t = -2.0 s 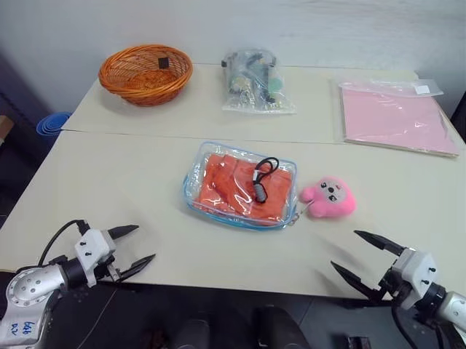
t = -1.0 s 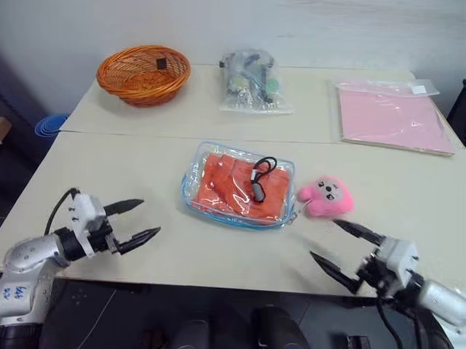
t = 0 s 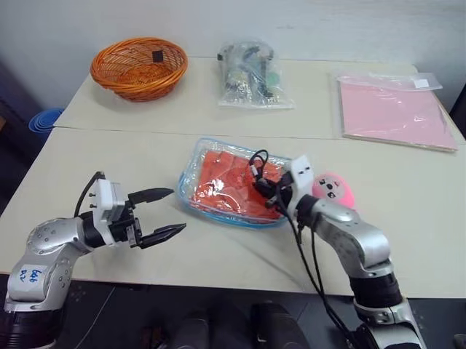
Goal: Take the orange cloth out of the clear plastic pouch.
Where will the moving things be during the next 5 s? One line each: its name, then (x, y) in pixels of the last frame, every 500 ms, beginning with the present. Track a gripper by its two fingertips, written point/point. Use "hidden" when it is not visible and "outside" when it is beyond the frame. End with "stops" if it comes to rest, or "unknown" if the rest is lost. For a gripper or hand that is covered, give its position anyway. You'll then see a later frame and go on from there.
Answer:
black coiled cable with grey band: (261, 173) (453, 195) (445, 237) (449, 237) stops
clear plastic pouch with blue trim: (240, 185) (240, 185) (240, 185) (240, 185) (248, 187) (258, 190) (277, 200) (281, 203) stops
orange cloth: (243, 187) (243, 187) (243, 187) (243, 187) (250, 188) (259, 190) (276, 201) (281, 204) (284, 207) stops
pink plush keychain toy: (329, 197) (329, 197) (329, 197) (329, 197) (334, 198) (339, 198) (361, 203) (366, 203) (368, 204) (398, 203) (352, 226)
left gripper: (174, 190)/(186, 225) (195, 190)/(203, 227) (193, 188)/(199, 224) (215, 193)/(216, 230) (222, 204)/(221, 226) (229, 215)/(229, 220) (240, 214)/(239, 230) (239, 203)/(237, 233) (236, 198)/(234, 237) (237, 210)/(237, 249) (243, 212)/(244, 250)
right gripper: (259, 180)/(253, 185) (446, 193)/(440, 198) (451, 257)/(446, 262) (371, 230)/(351, 270) (361, 246)/(340, 284) (360, 257)/(338, 293) (367, 235)/(345, 268) (374, 209)/(355, 237) (380, 191)/(362, 209) (405, 201)/(400, 208) (363, 223)/(357, 233)

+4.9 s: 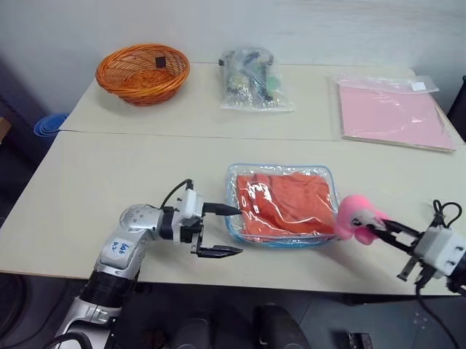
clear plastic pouch with blue trim: (283, 206) (283, 206) (283, 206) (282, 204) (277, 198) (275, 194) (273, 190) (278, 186) (283, 186) (288, 187) (291, 187)
orange cloth: (284, 207) (284, 207) (284, 207) (283, 205) (278, 198) (278, 194) (277, 190) (281, 187) (286, 188) (291, 189) (294, 187)
pink plush keychain toy: (360, 220) (317, 252) (324, 254) (327, 255) (323, 252) (321, 249) (318, 246) (291, 234) (247, 203) (203, 172) (183, 176)
left gripper: (242, 212)/(243, 251) (246, 211)/(245, 249) (232, 211)/(232, 247) (225, 214)/(224, 251) (235, 217)/(234, 253) (264, 222)/(263, 247) (293, 227)/(291, 241) (285, 224)/(284, 230) (241, 197)/(240, 203) (196, 170)/(196, 175) (167, 170)/(174, 180)
right gripper: (373, 217)/(366, 226) (325, 246)/(319, 262) (349, 250)/(345, 289) (357, 213)/(357, 239) (321, 218)/(324, 231) (318, 218)/(320, 228) (315, 219)/(317, 226) (318, 221)/(319, 226) (323, 223)/(324, 228) (327, 226)/(328, 230) (336, 213)/(334, 224)

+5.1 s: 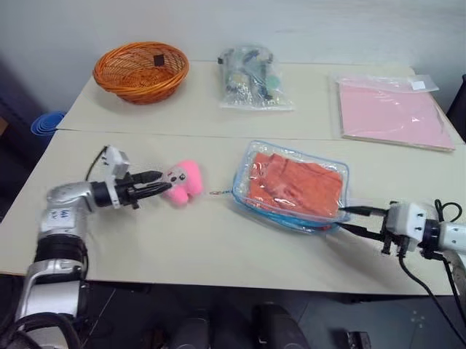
orange cloth: (294, 187) (300, 189) (297, 188) (298, 189) (296, 190) (298, 188) (295, 183) (293, 185) (292, 184) (302, 178) (358, 165)
pink plush keychain toy: (182, 182) (195, 184) stops
left gripper: (163, 174)/(173, 185) (224, 169)/(222, 205) (268, 188)/(260, 216) (271, 192)/(269, 199) (273, 177)/(275, 182) (276, 177)/(278, 182) (276, 183)/(277, 188) (273, 186)/(274, 191) (276, 187)/(277, 191) (275, 186)/(277, 191) (264, 180)/(265, 184)
right gripper: (339, 209)/(335, 222) (358, 231)/(339, 270) (338, 234)/(318, 272) (328, 226)/(307, 261) (308, 210)/(284, 242) (294, 199)/(272, 225) (300, 199)/(282, 211) (297, 201)/(283, 218) (292, 201)/(280, 218) (300, 191)/(296, 199) (367, 174)/(364, 180)

